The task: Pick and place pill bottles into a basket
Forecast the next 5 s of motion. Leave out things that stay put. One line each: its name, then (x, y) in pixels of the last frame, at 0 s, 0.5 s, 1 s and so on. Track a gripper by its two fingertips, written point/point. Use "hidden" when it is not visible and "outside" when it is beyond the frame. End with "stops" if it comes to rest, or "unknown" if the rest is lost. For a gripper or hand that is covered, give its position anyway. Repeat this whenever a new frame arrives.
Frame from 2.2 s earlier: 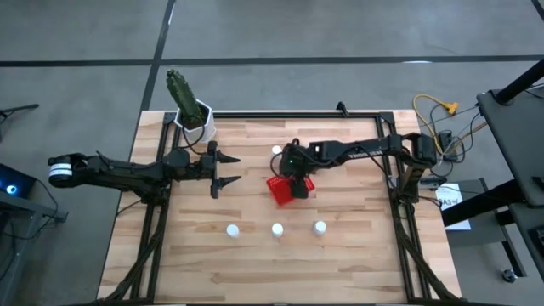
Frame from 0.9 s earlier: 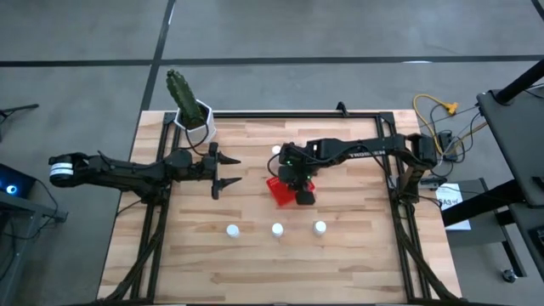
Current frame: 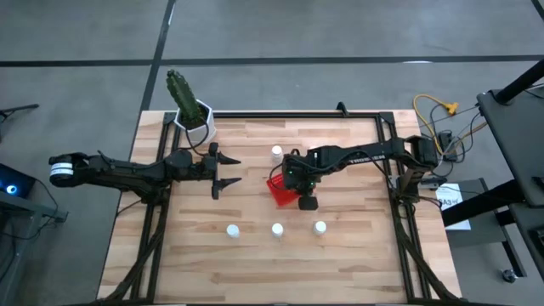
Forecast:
robot's right gripper: (296, 194)/(296, 194) (299, 192)/(299, 192) (300, 189)/(300, 189) (299, 186)/(299, 186) (298, 183)/(298, 183) (298, 184)/(298, 184) (297, 186)/(297, 186) (294, 171)/(294, 171) (313, 163)/(313, 163) stops

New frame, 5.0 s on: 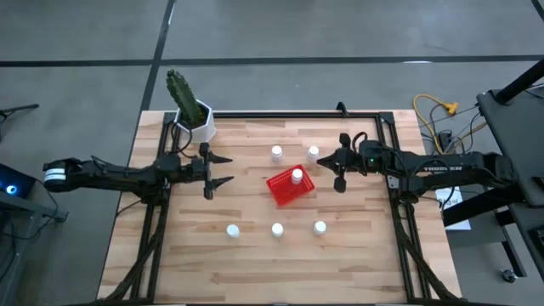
robot's right gripper: (316, 162)/(316, 162) (316, 160)/(318, 153) (315, 157)/(320, 145) (315, 157)/(320, 145) (317, 158)/(323, 148) (323, 152)/(330, 143) (322, 153)/(328, 143) (317, 159)/(324, 147) (304, 158)/(312, 142) (295, 157)/(302, 140) (295, 158)/(302, 141)

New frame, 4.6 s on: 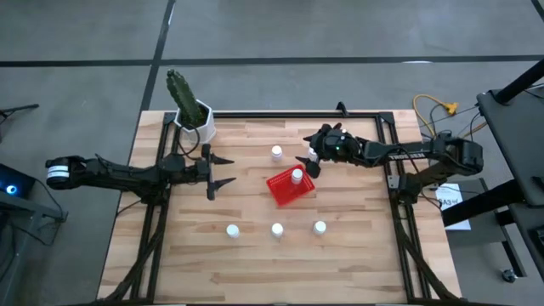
robot's right gripper: (296, 157)/(303, 140) (295, 157)/(302, 141) (294, 160)/(300, 143) (293, 155)/(299, 139) (296, 154)/(301, 138) (299, 154)/(305, 138) (301, 146)/(309, 130) (315, 138)/(323, 121) (323, 150)/(331, 135) (321, 160)/(328, 146) (317, 165)/(325, 153)

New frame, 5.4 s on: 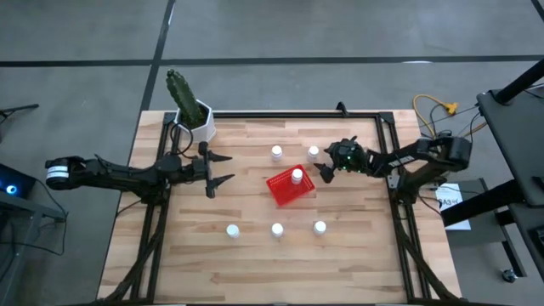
white pill bottle: (313, 155) (313, 155) (313, 154) (313, 154) (313, 154) (313, 154) (313, 154) (314, 152) (314, 151) (311, 149) (309, 142)
robot's right gripper: (314, 164)/(323, 151) (311, 164)/(320, 152) (312, 161)/(322, 150) (310, 160)/(320, 148) (308, 161)/(318, 149) (308, 159)/(318, 148) (309, 158)/(318, 147) (311, 156)/(316, 150) (312, 155)/(316, 150) (309, 153)/(312, 148) (307, 146)/(310, 141)

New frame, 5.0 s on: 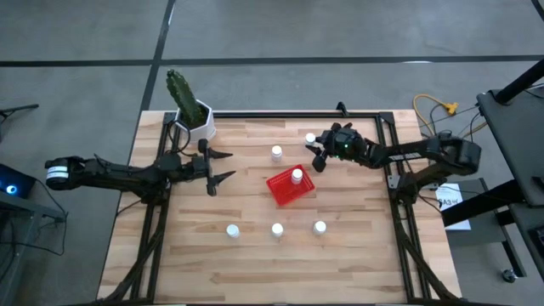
white pill bottle: (309, 141) (307, 145) (305, 149) (304, 153) (303, 157) (302, 164) (302, 165) (300, 169) stops
robot's left gripper: (233, 155)/(236, 170) (245, 153)/(247, 169) (251, 146)/(249, 162) (262, 137)/(262, 153) (277, 143)/(272, 160) (283, 159)/(275, 174) (292, 162)/(282, 177) (300, 162)/(290, 176) (304, 153)/(299, 168) (302, 151)/(299, 166) (303, 155)/(300, 170)
robot's right gripper: (306, 145)/(309, 140) (304, 149)/(306, 143) (302, 156)/(302, 150) (301, 164)/(301, 157) (301, 164)/(300, 158) (301, 171)/(299, 165) (300, 170)/(299, 164) (299, 175)/(297, 168) stops

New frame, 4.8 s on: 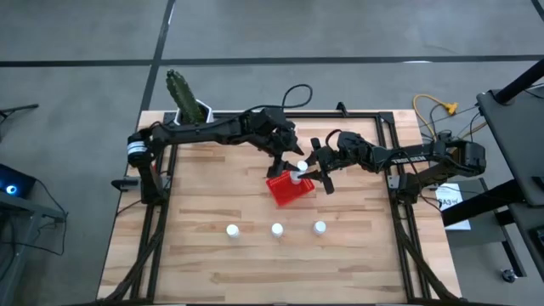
white pill bottle: (298, 170) (298, 170) (298, 169) (298, 169) (298, 170) (298, 170) (298, 170) (298, 169) (295, 163) (292, 158) (290, 153)
robot's left gripper: (303, 155)/(300, 169) (302, 156)/(299, 171) (301, 159)/(298, 173) (304, 159)/(301, 173) (305, 162)/(302, 174) (306, 165)/(303, 174) (306, 164)/(303, 174) (305, 164)/(303, 174) (304, 161)/(302, 171) (301, 148)/(299, 158) (294, 148)/(293, 157)
robot's right gripper: (297, 175)/(296, 169) (298, 175)/(296, 169) (297, 175)/(296, 168) (297, 175)/(296, 168) (297, 175)/(296, 168) (297, 175)/(296, 169) (297, 175)/(296, 168) (297, 176)/(295, 164) (296, 170)/(295, 155) (296, 169)/(296, 156) (299, 155)/(302, 144)

